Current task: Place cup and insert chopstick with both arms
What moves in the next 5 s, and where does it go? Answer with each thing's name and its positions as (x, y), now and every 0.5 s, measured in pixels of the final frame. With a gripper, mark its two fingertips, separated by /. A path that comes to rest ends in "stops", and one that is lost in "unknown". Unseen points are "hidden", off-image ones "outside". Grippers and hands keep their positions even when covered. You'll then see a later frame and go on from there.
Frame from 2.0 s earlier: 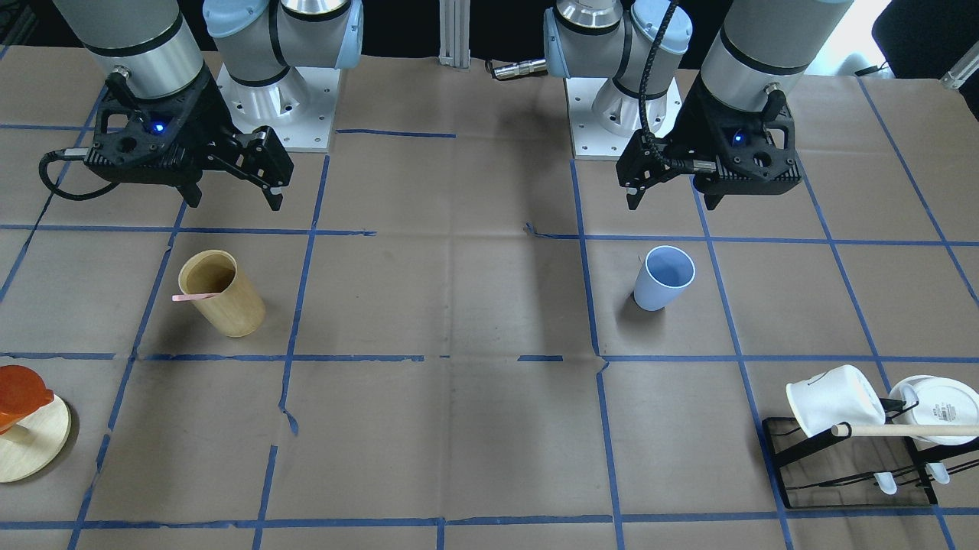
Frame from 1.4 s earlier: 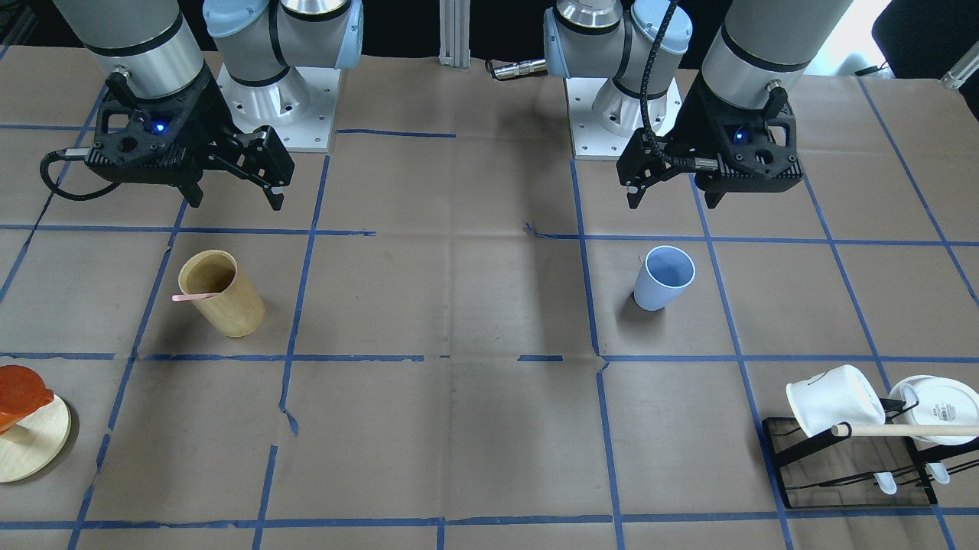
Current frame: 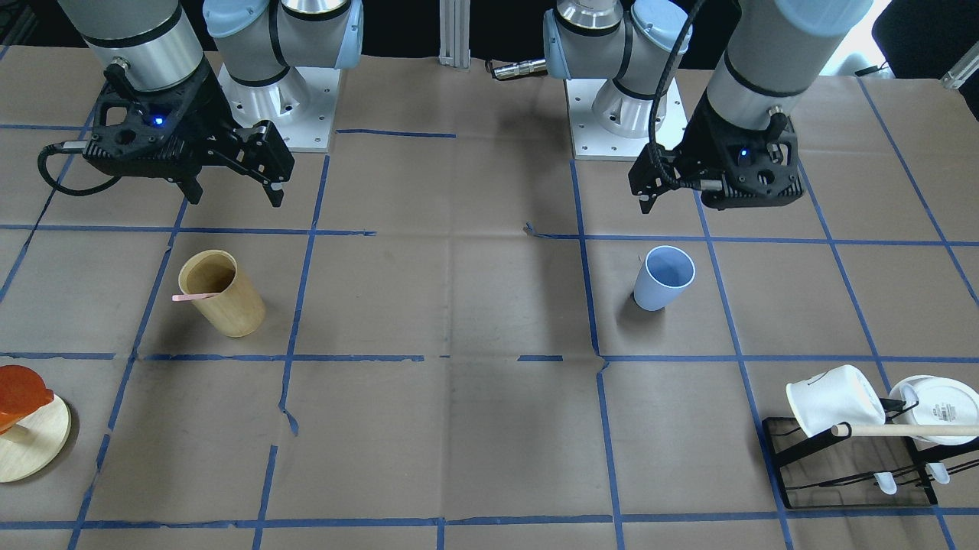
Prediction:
light blue cup: (662, 278) (662, 278) (662, 278) (662, 278) (662, 278) (642, 284) (622, 289) (603, 294) (551, 308) (497, 322) (462, 332)
robot's left gripper: (715, 203)/(646, 207) (707, 228)/(648, 235) (691, 249)/(637, 256) (673, 265)/(622, 271) (662, 272)/(616, 276) (646, 275)/(631, 277) (642, 271)/(640, 271) (597, 280)/(594, 281) (492, 309)/(489, 310) (454, 327)/(451, 328) (447, 334)/(443, 335)
robot's right gripper: (276, 202)/(202, 199) (276, 203)/(202, 199) (277, 203)/(202, 199) (279, 204)/(205, 200) (280, 203)/(206, 201) (275, 200)/(199, 216) (250, 209)/(173, 229) (214, 240)/(137, 252) (192, 258)/(114, 264) (191, 251)/(116, 250) (192, 269)/(118, 266)

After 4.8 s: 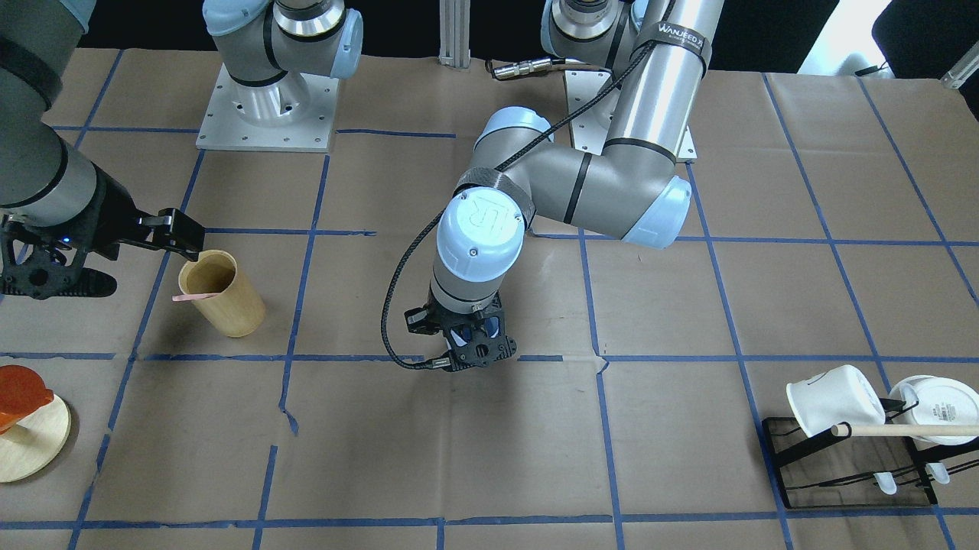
pink chopstick: (208, 296) (208, 296) (208, 296) (208, 296) (208, 296) (208, 296) (208, 296) (205, 295) (192, 285) (178, 276) (287, 285)
robot's left gripper: (448, 332)/(446, 333) (450, 332)/(433, 336) (480, 295)/(425, 307) (571, 252)/(505, 261) (664, 208)/(595, 208) (676, 195)/(607, 192) (682, 204)/(612, 201) stops
robot's right gripper: (193, 259)/(119, 256) (197, 285)/(125, 283) (205, 289)/(134, 287) (211, 299)/(142, 297) (215, 295)/(147, 293) (208, 293)/(159, 291) (190, 296)/(179, 295) (181, 296)/(174, 296) (149, 278)/(141, 278) (127, 253)/(117, 253) (255, 244)/(244, 244)

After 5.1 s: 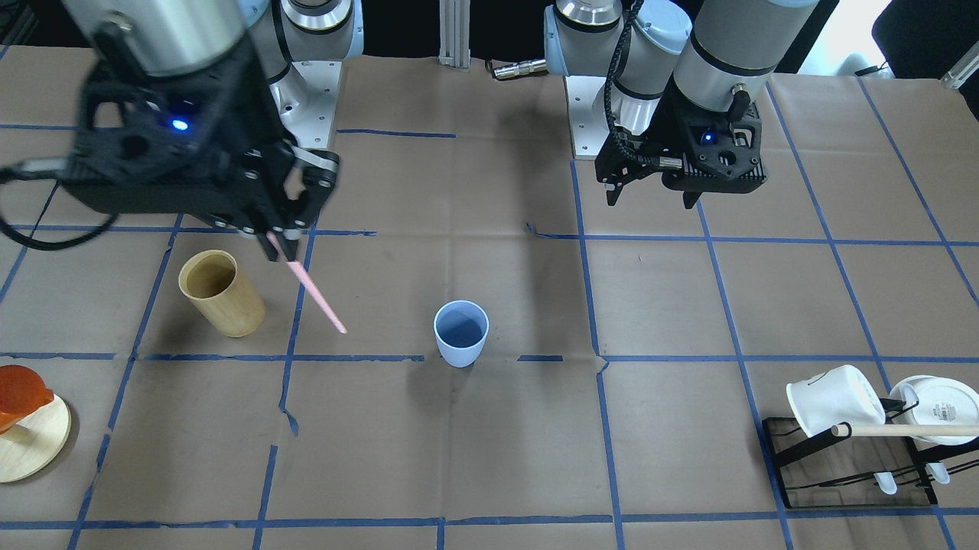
pink chopstick: (311, 287) (397, 306) (456, 315) (450, 299) (448, 285) (448, 275) (447, 284) (447, 323) (447, 341) stops
robot's right gripper: (288, 253)/(278, 253) (411, 288)/(402, 288) (454, 299)/(446, 299) (447, 283)/(440, 284) (441, 254)/(433, 254) (443, 256)/(435, 256) (443, 267)/(435, 267) (463, 264)/(415, 263) (437, 250)/(355, 251) (259, 224)/(168, 222) (246, 189)/(164, 184)

